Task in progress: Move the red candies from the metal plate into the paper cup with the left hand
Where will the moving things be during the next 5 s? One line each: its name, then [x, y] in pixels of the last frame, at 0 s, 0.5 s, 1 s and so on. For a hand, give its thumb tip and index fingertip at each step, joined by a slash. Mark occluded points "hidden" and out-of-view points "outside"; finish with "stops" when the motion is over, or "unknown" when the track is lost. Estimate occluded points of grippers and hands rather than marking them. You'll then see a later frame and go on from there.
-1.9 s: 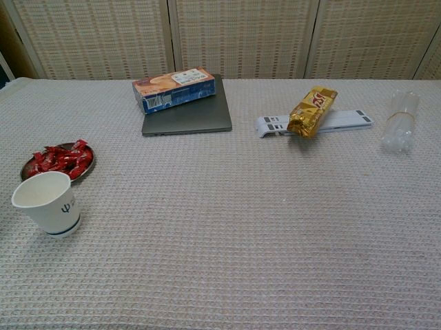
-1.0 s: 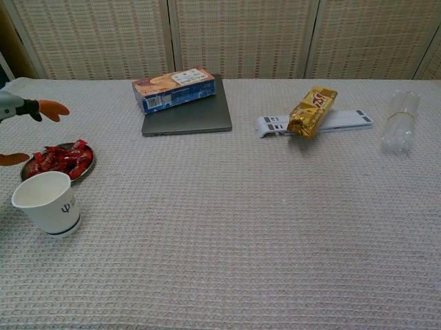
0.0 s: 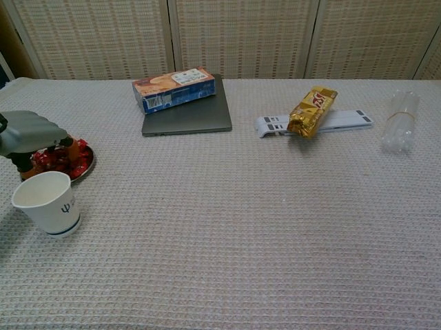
red wrapped candy: [59, 166] [59, 166] hidden hidden [56, 169] [55, 168] [50, 164] [41, 161] [39, 177] hidden hidden
robot hand with orange fingertips: [43, 177]/[74, 159] [45, 178]/[70, 167] [50, 177]/[63, 170] [54, 174]/[59, 168] [63, 166]/[63, 162] [66, 163]/[68, 158] [59, 151]/[63, 149] [47, 152]/[51, 150] [48, 166]/[58, 160] [48, 155]/[85, 128] [29, 158]/[65, 126]

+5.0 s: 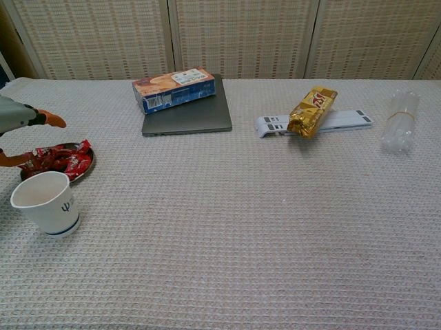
red wrapped candy: [45, 162] [45, 162] [44, 165] [43, 166] [45, 165] [47, 162] [47, 143] [16, 164] [18, 181] [36, 191] [48, 202]
red wrapped candy: [28, 168] [28, 168] hidden [14, 180] [9, 186] stops
red wrapped candy: [63, 153] [63, 153] [69, 158] [72, 158] [70, 159] stops
robot hand with orange fingertips: [29, 158]/[65, 126] [28, 171]/[56, 154] [36, 174]/[56, 159] [38, 177]/[55, 160] [42, 174]/[53, 160] [47, 168]/[54, 159] [43, 151]/[50, 142] [8, 174]/[17, 162] [14, 190]/[26, 178] [29, 195]/[44, 186] [32, 189]/[55, 178]

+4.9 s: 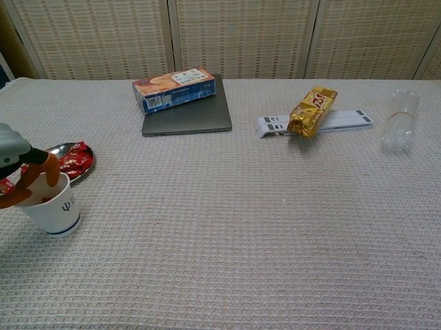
red wrapped candy: [83, 166] [83, 166] [83, 166] [82, 166] [77, 170] [77, 179] [77, 184] stops
red wrapped candy: [68, 161] [68, 161] [68, 161] [67, 161] [63, 163] [57, 161] [54, 154] [45, 142] [15, 147] [23, 166] [31, 171]
red wrapped candy: [77, 159] [77, 159] [77, 159] [76, 160] [71, 160] [66, 163] [65, 162] [59, 152] [32, 161] [41, 181] [49, 186]
robot hand with orange fingertips: [30, 193]/[52, 184] [40, 173]/[68, 151] [46, 163]/[82, 130] [45, 179]/[87, 152] [45, 181]/[81, 163] [49, 178]/[73, 164] [59, 170]/[69, 160] [56, 158]/[63, 149] [29, 165]/[37, 157] [36, 187]/[47, 176] [44, 193]/[55, 181]

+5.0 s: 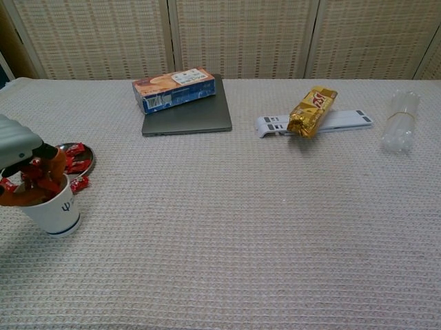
white paper cup: [48, 204] [51, 204] [49, 204] [48, 204] [48, 204] [48, 204] [48, 204] [48, 204] [49, 204] [92, 183] [126, 162]
red wrapped candy: [31, 171] [33, 174] [31, 175] [33, 180] [47, 192] [47, 192] [47, 192] [47, 192] [51, 193] [96, 171] [132, 150]
red wrapped candy: [49, 186] [50, 181] [47, 192] [44, 201] [37, 204] [36, 205] [35, 205] [35, 205] [36, 203] [82, 180] hidden
robot hand with orange fingertips: [44, 193]/[55, 181] [43, 191]/[66, 179] [39, 190]/[69, 174] [36, 191]/[72, 171] [38, 197]/[75, 171] [17, 196]/[63, 161] [7, 202]/[61, 156] [14, 214]/[71, 161] [26, 212]/[68, 174] [76, 188]/[106, 159] [114, 167]/[140, 139]

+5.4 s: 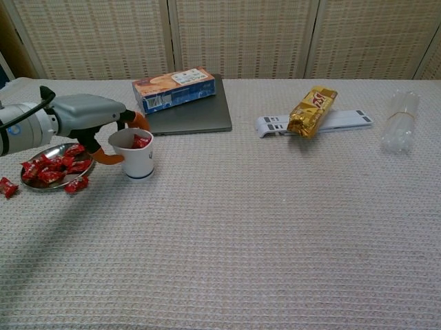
red wrapped candy: [8, 188] [8, 188] [8, 188] [8, 188] [6, 191] [6, 179] [49, 155] [120, 130] [122, 140] stops
robot hand with orange fingertips: [123, 158]/[147, 132] [90, 152]/[124, 109] [11, 161]/[37, 119] [0, 199]/[10, 169] [0, 199]/[10, 181] [2, 185]/[8, 173] [45, 159]/[50, 148] [112, 131]/[118, 122] [125, 139]/[150, 109] [90, 151]/[111, 129] [61, 189]/[86, 167]

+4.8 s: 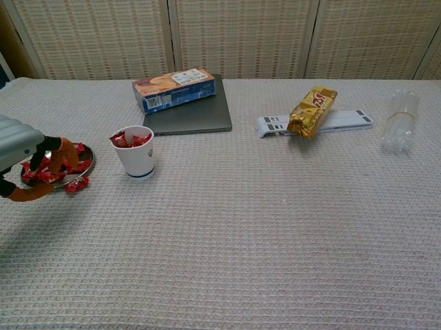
red wrapped candy: [76, 184] [76, 184] [76, 184] [67, 187] hidden hidden hidden hidden hidden hidden hidden
robot hand with orange fingertips: [53, 187]/[75, 165] [74, 192]/[101, 171] [79, 193]/[94, 182] [74, 193]/[81, 187] [67, 190]/[70, 187] [60, 170]/[65, 166] [117, 124]/[122, 121] [150, 126]/[158, 120] [115, 133]/[133, 112] [50, 154]/[77, 120] [37, 181]/[66, 146]

